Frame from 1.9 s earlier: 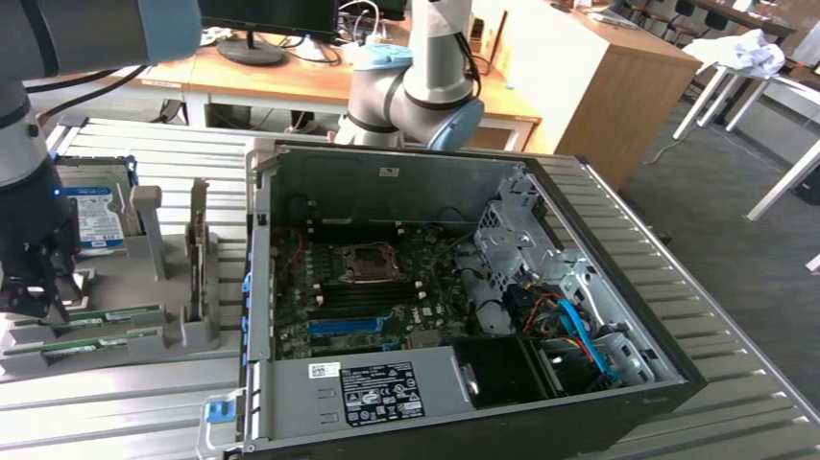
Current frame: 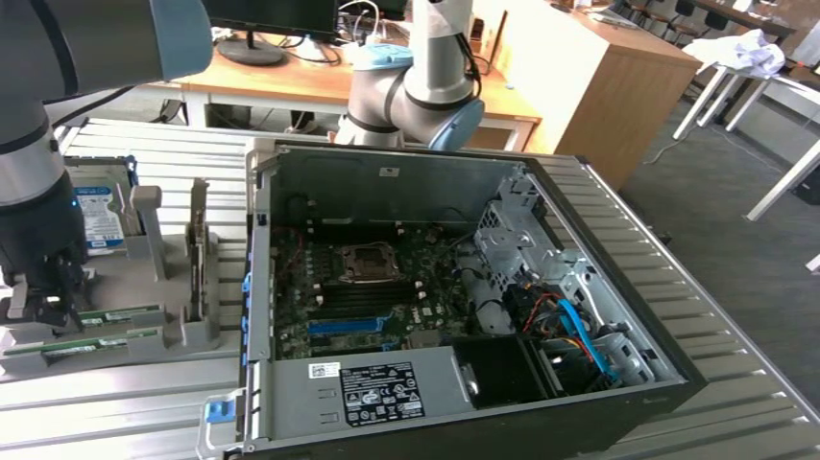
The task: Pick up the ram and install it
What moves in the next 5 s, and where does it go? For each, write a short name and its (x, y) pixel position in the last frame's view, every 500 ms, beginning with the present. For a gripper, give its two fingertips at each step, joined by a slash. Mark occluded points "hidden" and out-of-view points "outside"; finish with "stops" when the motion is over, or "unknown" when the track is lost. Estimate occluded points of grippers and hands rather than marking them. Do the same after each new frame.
gripper: (81, 310)/(74, 331) (83, 314)/(76, 335) (85, 317)/(78, 339) (87, 321)/(80, 342) (89, 327)/(82, 348) (90, 333)/(84, 354) stops

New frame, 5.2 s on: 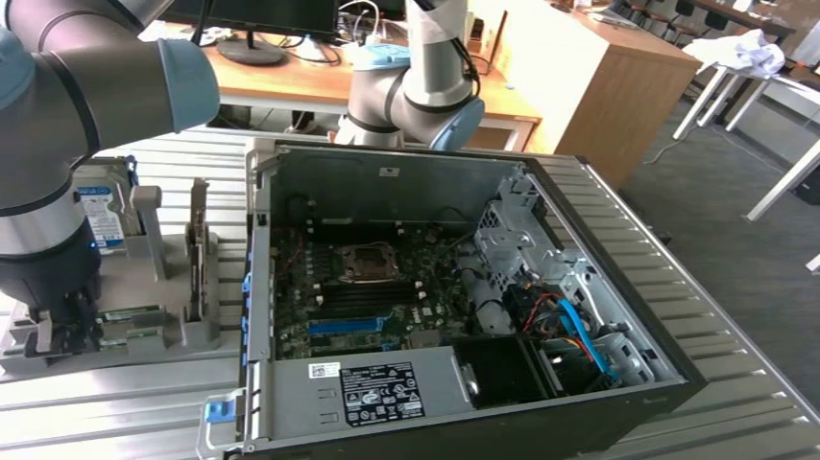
green RAM stick: (81, 346) (80, 345) (80, 345) (80, 344) (79, 340) (78, 335) (76, 331) (75, 327) (73, 323) stops
gripper: (94, 339)/(90, 354) (93, 345)/(92, 348) (93, 345)/(92, 348) (92, 343)/(91, 346) (90, 339)/(90, 342) (89, 335)/(88, 337) (86, 330)/(86, 332) (84, 325)/(84, 327) (83, 322)/(82, 324) stops

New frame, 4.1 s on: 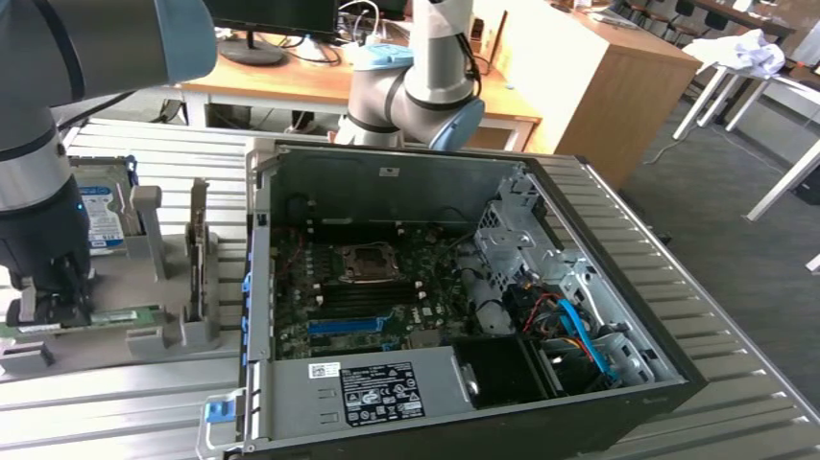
green RAM stick: (73, 322) (72, 320) (71, 317) (71, 315) (70, 313) (69, 311) (69, 309) (68, 307) (67, 305) stops
gripper: (83, 321)/(82, 324) (82, 318)/(81, 321) (81, 317)/(80, 319) (80, 314)/(79, 317) (79, 312)/(78, 315) (78, 310)/(77, 312) (77, 308)/(76, 310) (76, 306)/(75, 308) (75, 304)/(74, 306) stops

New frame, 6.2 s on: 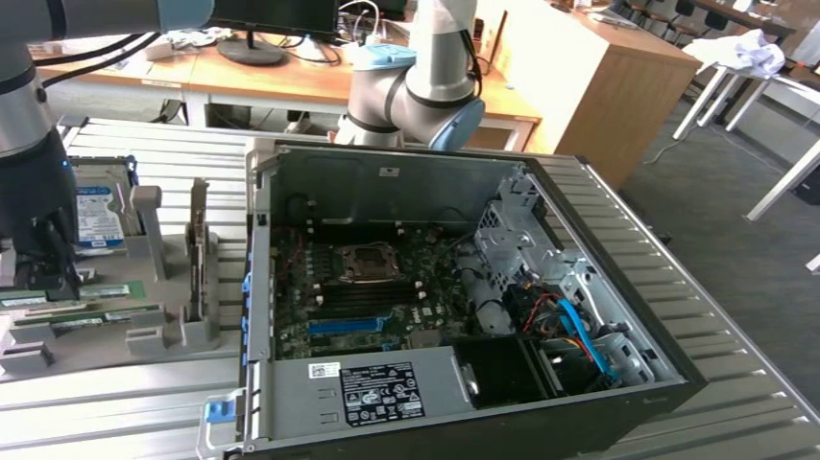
green RAM stick: (64, 295) (64, 293) (63, 292) (63, 290) (62, 288) (61, 286) (60, 284) (59, 283) stops
gripper: (71, 294)/(70, 297) (70, 292)/(69, 295) (69, 291)/(68, 293) (69, 289)/(68, 292) (68, 288)/(67, 290) (67, 286)/(66, 289) (67, 285)/(66, 288) (66, 283)/(65, 286) stops

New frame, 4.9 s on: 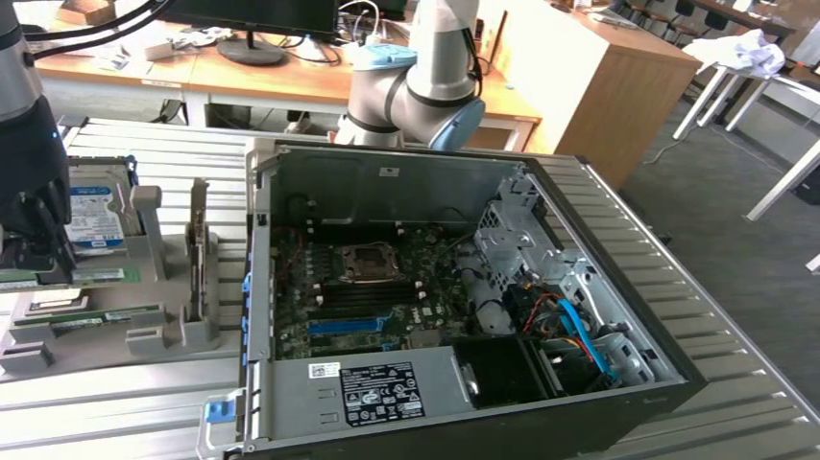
green RAM stick: (58, 277) (57, 275) (56, 272) (54, 270) (53, 267) (52, 263) (51, 260) (50, 257) (50, 254) stops
gripper: (64, 278)/(63, 281) (63, 276)/(62, 278) (62, 273)/(60, 276) (60, 271)/(59, 273) (59, 268)/(58, 270) (57, 264)/(56, 267) (56, 261)/(55, 264) (55, 259)/(54, 261) (54, 255)/(52, 258) (52, 252)/(51, 254) (50, 248)/(49, 251)

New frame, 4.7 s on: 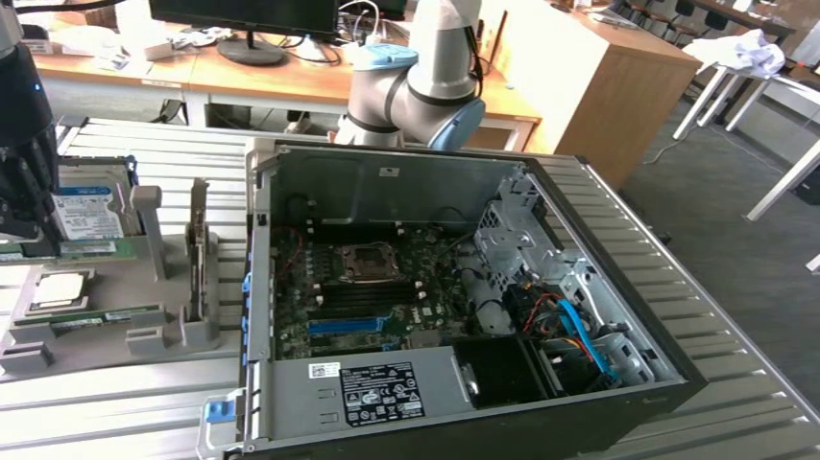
green RAM stick: (49, 250) (47, 247) (46, 243) (44, 240) (43, 237) (42, 234) (40, 230) (39, 227) (38, 224) (36, 220) (35, 217)
gripper: (51, 250)/(50, 253) (50, 247)/(48, 249) (48, 244)/(47, 246) (47, 241)/(46, 243) (46, 238)/(45, 241) (44, 235)/(43, 237) (42, 231)/(41, 233) (41, 227)/(40, 229) (39, 223)/(38, 226) (38, 220)/(36, 222) (36, 217)/(35, 219)

